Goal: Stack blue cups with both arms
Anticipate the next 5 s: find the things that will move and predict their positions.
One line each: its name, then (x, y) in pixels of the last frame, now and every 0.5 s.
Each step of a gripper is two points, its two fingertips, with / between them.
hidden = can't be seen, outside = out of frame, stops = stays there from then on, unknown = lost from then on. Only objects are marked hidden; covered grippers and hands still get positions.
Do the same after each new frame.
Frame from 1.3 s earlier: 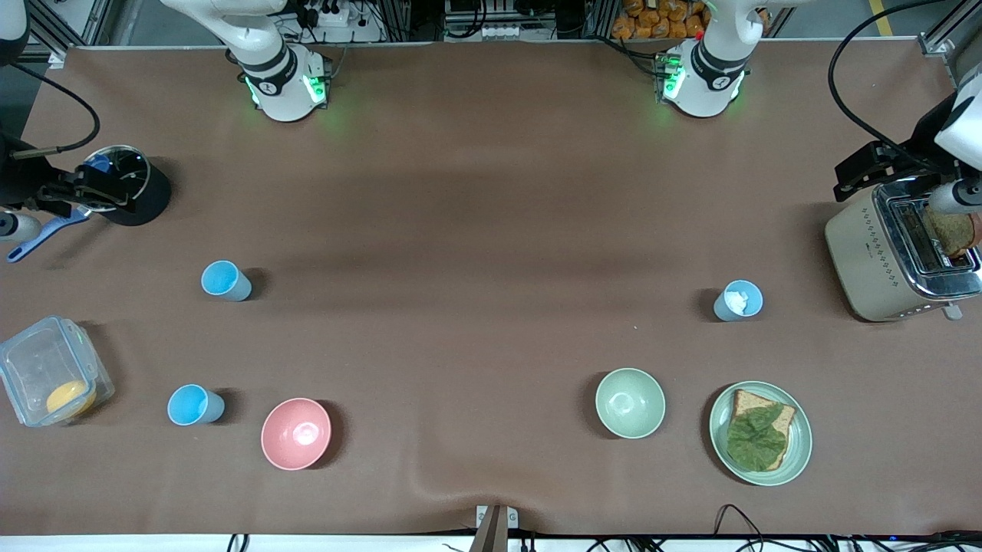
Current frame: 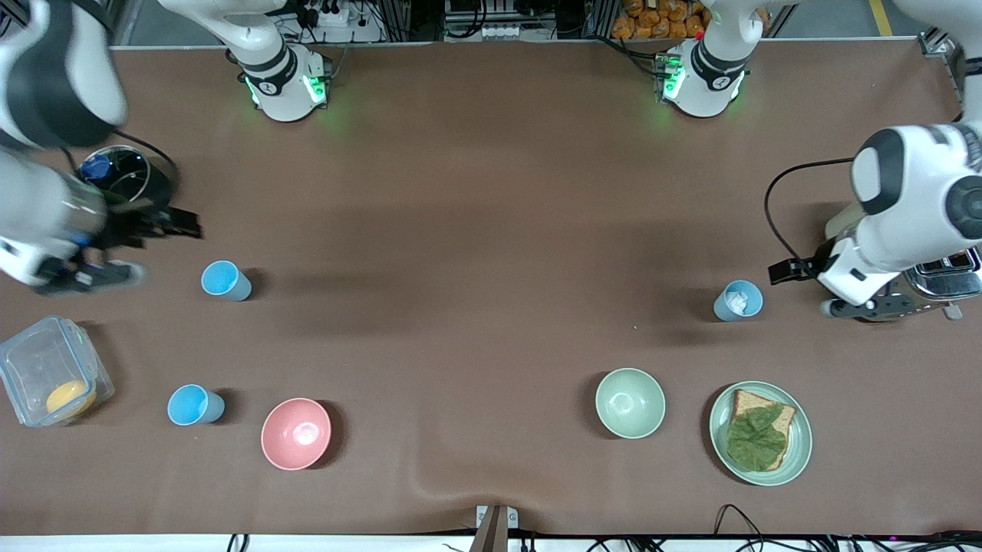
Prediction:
blue cup: (226, 281) (226, 281) (226, 281) (226, 281) (226, 281) (234, 280) (254, 276) (273, 272) (319, 264) (402, 251) (465, 243)
pale blue cup with white inside: (738, 301) (738, 301) (736, 301) (711, 301) (643, 296) (561, 276) (533, 271) (504, 267) (488, 264) stops
robot's left gripper: (774, 281)/(821, 277) (753, 298)/(794, 294) (739, 301)/(767, 299) (732, 304)/(733, 304) (655, 299)/(656, 299) (556, 268)/(558, 268) (507, 257)/(508, 256) (497, 258)/(500, 257) (493, 276)/(523, 265) (584, 278)/(632, 261) (686, 278)/(740, 261)
robot's right gripper: (144, 241)/(197, 233) (181, 292)/(227, 284) (158, 298)/(197, 291) (175, 291)/(211, 281) (191, 291)/(225, 280) (209, 287)/(216, 284) (205, 286)/(207, 285) (225, 283)/(227, 282) (305, 266)/(307, 266) (403, 245)/(405, 245) (456, 240)/(458, 240)

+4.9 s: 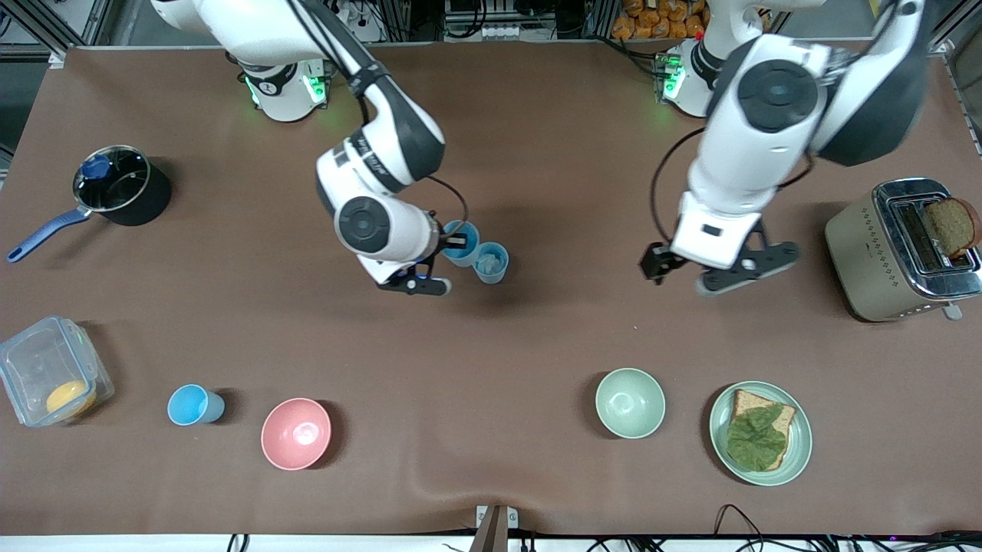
blue cup: (460, 242) (475, 246) (488, 249) (489, 252) stops
robot's left gripper: (658, 280)/(710, 261) (737, 268)/(795, 253) (757, 253)/(816, 241) (783, 232)/(845, 222) (816, 217)/(881, 208) (824, 211)/(889, 201) stops
robot's right gripper: (446, 241)/(448, 241) (470, 242)/(472, 242) (471, 244)/(473, 245) (471, 246)/(473, 246) (456, 249)/(487, 254) (361, 276)/(405, 282) (208, 257)/(260, 255) (109, 207)/(165, 202) (91, 195)/(147, 196) (87, 187)/(143, 192) (84, 184)/(140, 190)

